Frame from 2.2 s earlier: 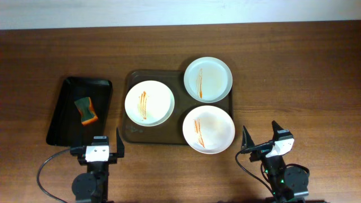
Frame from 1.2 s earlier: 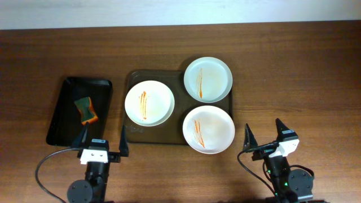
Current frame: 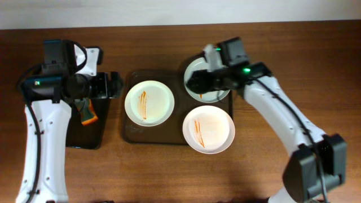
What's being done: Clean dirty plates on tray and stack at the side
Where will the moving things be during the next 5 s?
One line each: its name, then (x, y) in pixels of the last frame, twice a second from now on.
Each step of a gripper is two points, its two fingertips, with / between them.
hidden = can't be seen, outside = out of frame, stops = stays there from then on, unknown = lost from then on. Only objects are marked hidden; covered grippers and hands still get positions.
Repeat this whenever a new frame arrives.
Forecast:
green and orange sponge: (86, 111) (86, 111) (86, 111) (87, 111) (112, 106) (137, 100) (144, 103) (149, 106) (144, 109) (134, 102) (126, 83)
cream plate: (149, 103) (149, 103) (148, 104) (148, 104) (149, 105) (149, 106) (149, 105) (149, 104) (149, 105) (150, 111) (169, 108)
robot's left gripper: (95, 84)/(124, 83) (74, 100)/(102, 92) (71, 103)/(96, 95) (87, 115)/(91, 113) (88, 92)/(88, 92) (140, 99)/(140, 99) (132, 112)/(132, 112) (156, 114)/(156, 114) (142, 92)/(142, 92) (141, 93)/(141, 93) (127, 78)/(127, 78)
robot's right gripper: (189, 84)/(204, 82) (172, 98)/(181, 98) (171, 102)/(171, 102) (171, 102)/(171, 102) (171, 103)/(171, 103) (171, 104)/(171, 104) (169, 105)/(169, 105) (172, 103)/(172, 103) (171, 103)/(172, 103) (170, 106)/(170, 106) (191, 84)/(191, 84)

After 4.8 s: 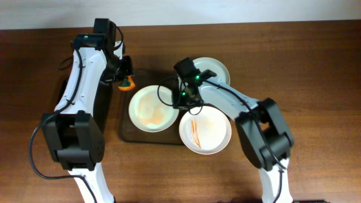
green and orange sponge: (126, 83) (126, 83) (126, 83) (126, 83) (126, 83) (126, 83) (129, 88) (145, 111) (161, 112) (164, 117) (156, 111)
cream plate: (154, 109) (193, 106) (231, 103) (270, 100) stops
pale pink plate: (205, 130) (205, 130) (205, 130) (205, 130) (204, 131) (192, 131) (162, 114) (158, 113) (159, 107) (157, 109) (154, 113)
robot's left gripper: (127, 78)/(127, 78) (127, 78)/(127, 78) (127, 78)/(127, 78) (126, 78)/(126, 78) (126, 78)/(126, 78) (126, 78)/(126, 78) (129, 80)/(129, 80) (148, 104)/(148, 104) (163, 113)/(163, 113) (161, 124)/(161, 124) (164, 98)/(164, 98)
robot's right gripper: (177, 105)/(177, 105) (189, 81)/(190, 81) (191, 95)/(191, 95) (294, 108)/(295, 109) (226, 125)/(238, 126) (207, 125)/(207, 125) (180, 112)/(187, 114) (180, 112)/(180, 112) stops

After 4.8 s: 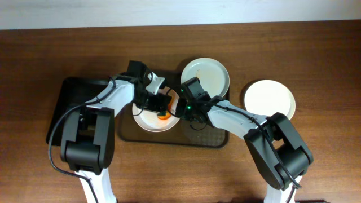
green and orange sponge: (165, 109) (142, 114) (159, 118) (132, 85) (130, 86) stops
pale pink plate: (156, 109) (151, 118) (152, 113) (157, 117) (174, 100) (191, 83) (235, 93) (270, 101) stops
pale blue plate: (205, 81) (205, 81) (205, 81) (205, 81) (205, 81) (205, 81) (205, 81) (204, 81) (199, 84) (177, 102) (163, 106)
robot's left gripper: (167, 111)/(167, 111) (141, 112)/(141, 112) (161, 120)/(161, 120) (133, 86)/(133, 86) (129, 89)/(129, 89) stops
robot's right gripper: (180, 112)/(180, 112) (176, 114)/(176, 114) (177, 114)/(177, 114) (180, 114)/(181, 114) (211, 93)/(211, 93) (205, 86)/(205, 86) (253, 87)/(253, 87) (285, 104)/(297, 112) (220, 90)/(227, 94) (179, 117)/(192, 119) (184, 105)/(184, 105)

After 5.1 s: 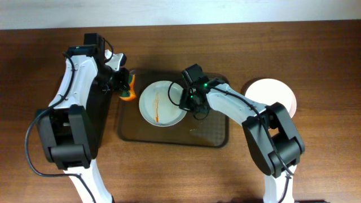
green and orange sponge: (128, 87) (159, 95) (161, 116) (165, 115) (165, 114) (148, 107) (170, 111) (146, 104) (143, 81) (141, 77) (141, 77)
pale blue plate: (163, 104) (163, 103) (162, 106) (163, 105) (163, 104) (161, 103) (162, 104) (161, 104) (158, 102) (181, 101) (193, 87)
robot's left gripper: (129, 89)/(129, 89) (161, 93)/(161, 93) (164, 117)/(164, 117) (148, 95)/(148, 95) (173, 119)/(173, 119) (144, 100)/(144, 100) (173, 110)/(173, 110) (146, 104)/(146, 104) (145, 71)/(145, 71) (143, 72)/(143, 72) (143, 72)/(143, 72)
robot's right gripper: (187, 107)/(187, 108) (187, 108)/(187, 108) (186, 108)/(187, 108) (186, 106)/(186, 106) (187, 107)/(187, 107) (185, 107)/(185, 107) (186, 107)/(186, 107) (185, 107)/(185, 107) (183, 101)/(183, 101) (208, 95)/(208, 95) (207, 85)/(208, 85)

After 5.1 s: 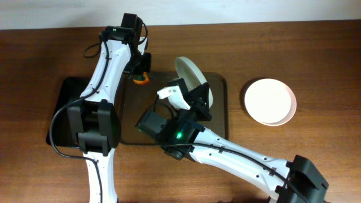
green and orange sponge: (141, 77) (141, 78) (128, 84) (95, 96) (84, 103) (87, 108) stops
pale blue plate: (194, 84) (207, 111) (262, 93) (268, 99) (270, 101) stops
robot's left gripper: (143, 72)/(143, 72) (142, 74)/(142, 74) (142, 74)/(142, 74) (79, 75)/(79, 75) (78, 117)/(102, 108) (42, 76)/(74, 64) (43, 76)/(74, 64) (43, 77)/(75, 64) (43, 77)/(75, 64) (46, 90)/(78, 78) (81, 125)/(110, 119)
robot's right gripper: (207, 85)/(207, 85) (208, 99)/(208, 99) (296, 113)/(297, 113) (266, 80)/(286, 89) (257, 84)/(279, 91) (278, 71)/(309, 78) (276, 64)/(312, 64) (258, 116)/(291, 110) (246, 127)/(275, 121) stops

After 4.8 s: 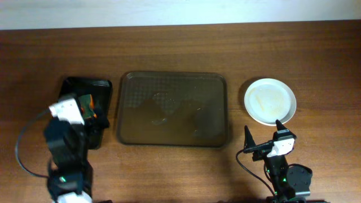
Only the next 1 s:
robot's left gripper: (67, 110)/(97, 102) (89, 132)/(118, 129) (89, 128)/(120, 129)

